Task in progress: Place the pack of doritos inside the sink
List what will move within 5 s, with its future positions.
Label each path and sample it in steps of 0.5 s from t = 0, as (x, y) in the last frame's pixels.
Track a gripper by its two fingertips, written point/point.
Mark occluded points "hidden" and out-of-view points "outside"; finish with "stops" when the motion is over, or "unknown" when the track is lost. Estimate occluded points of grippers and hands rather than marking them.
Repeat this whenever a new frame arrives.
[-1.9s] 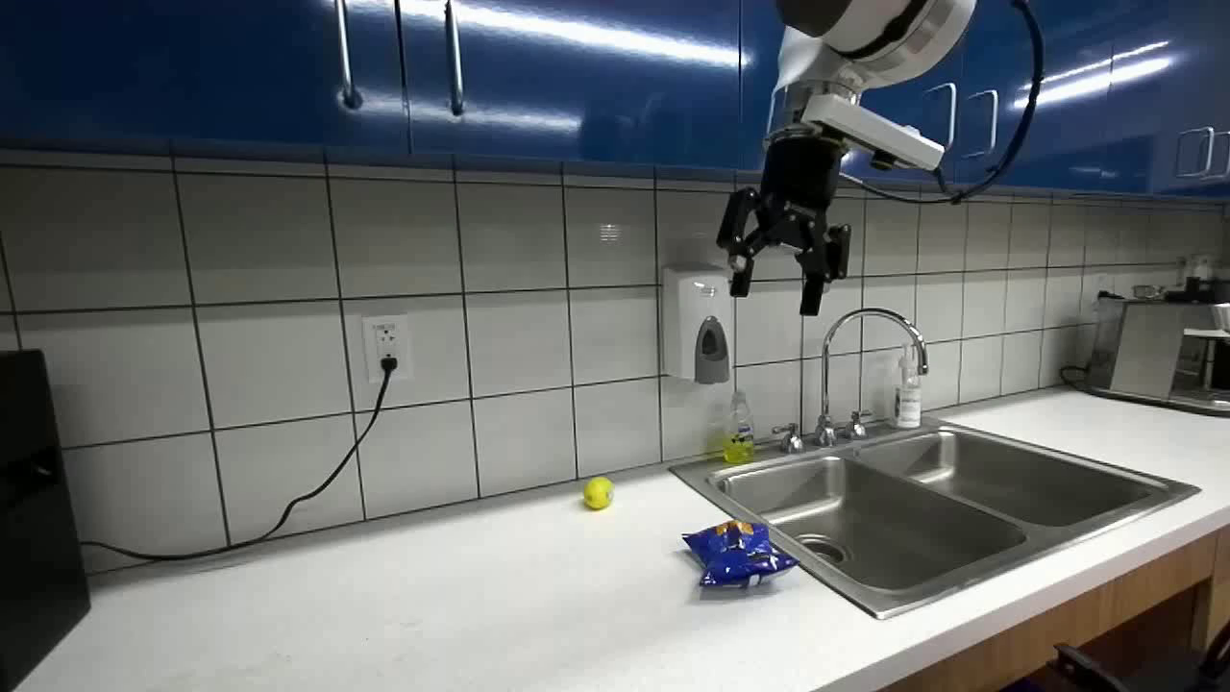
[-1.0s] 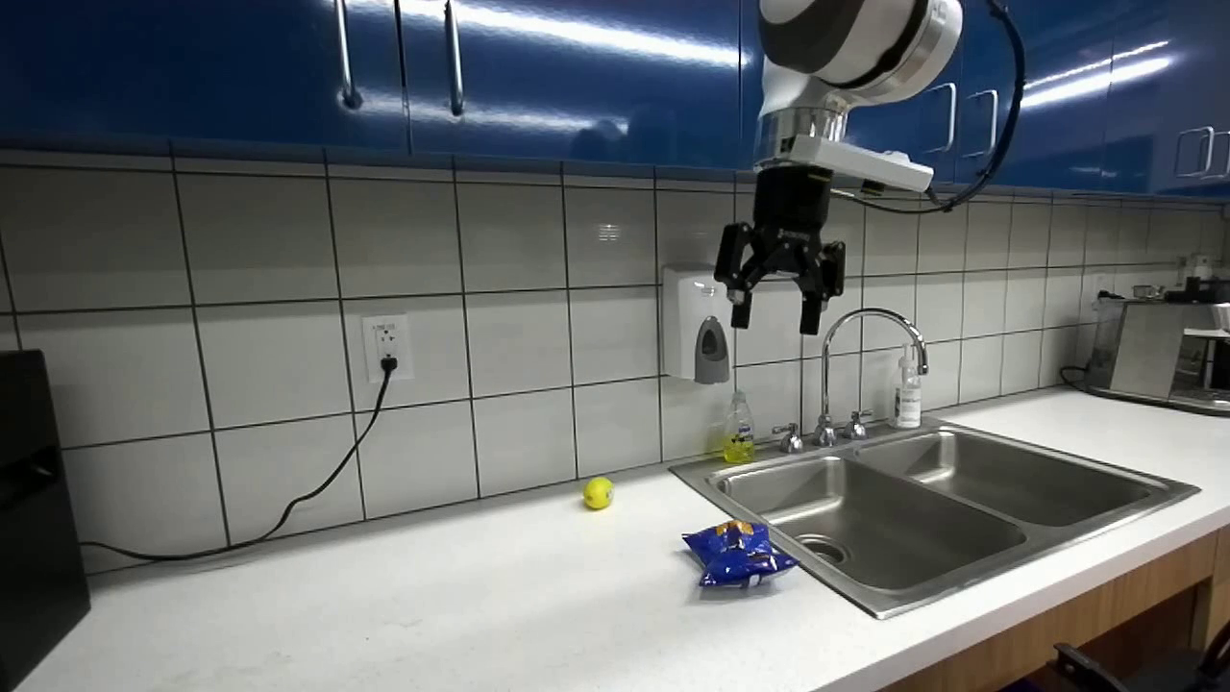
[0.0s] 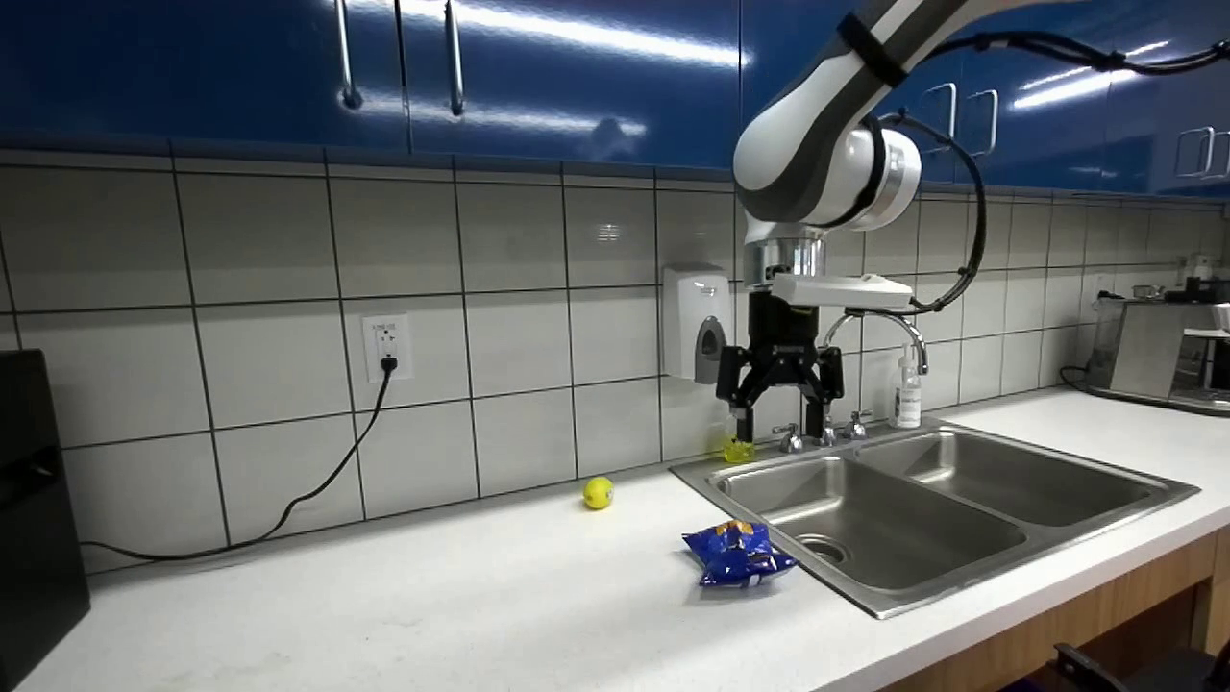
blue Doritos bag: (738, 554) (738, 554) (738, 554) (738, 554) (738, 554) (739, 554) (740, 556) (734, 553) (730, 551) (726, 544) (721, 527)
gripper: (810, 435)/(749, 441) (792, 475)/(733, 481) (775, 507)/(717, 514) (768, 528)/(712, 535) (766, 538)/(711, 545) (765, 540)/(711, 547) (761, 545)/(714, 551) (744, 551)/(729, 553) (731, 543)/(730, 543) (728, 538)/(727, 538) (720, 517)/(719, 517)

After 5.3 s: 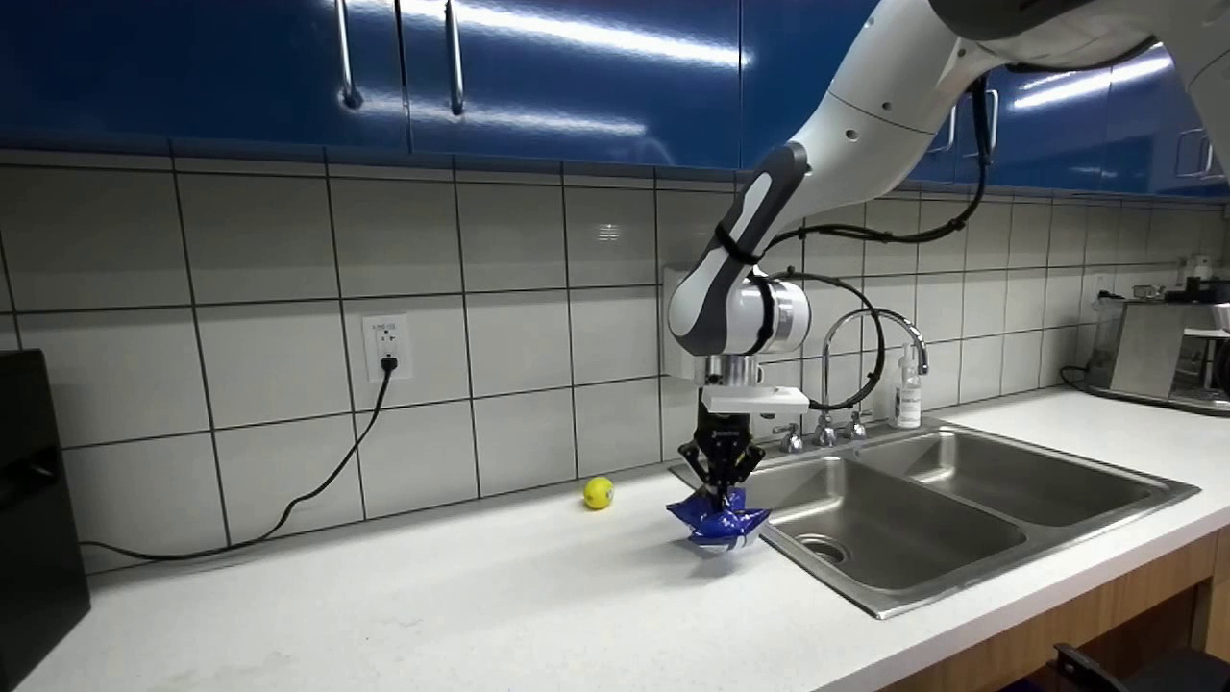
blue Doritos bag: (719, 517) (758, 497) (804, 488) (843, 499) (866, 529) (870, 555) stops
gripper: (720, 510)/(719, 510) (755, 491)/(754, 491) (805, 481)/(804, 481) (845, 485)/(845, 485) (866, 522)/(865, 521) (870, 557)/(869, 557) (872, 564)/(858, 562) (876, 551)/(832, 544) (863, 527)/(811, 521) (865, 514)/(816, 516) (873, 517)/(825, 521)

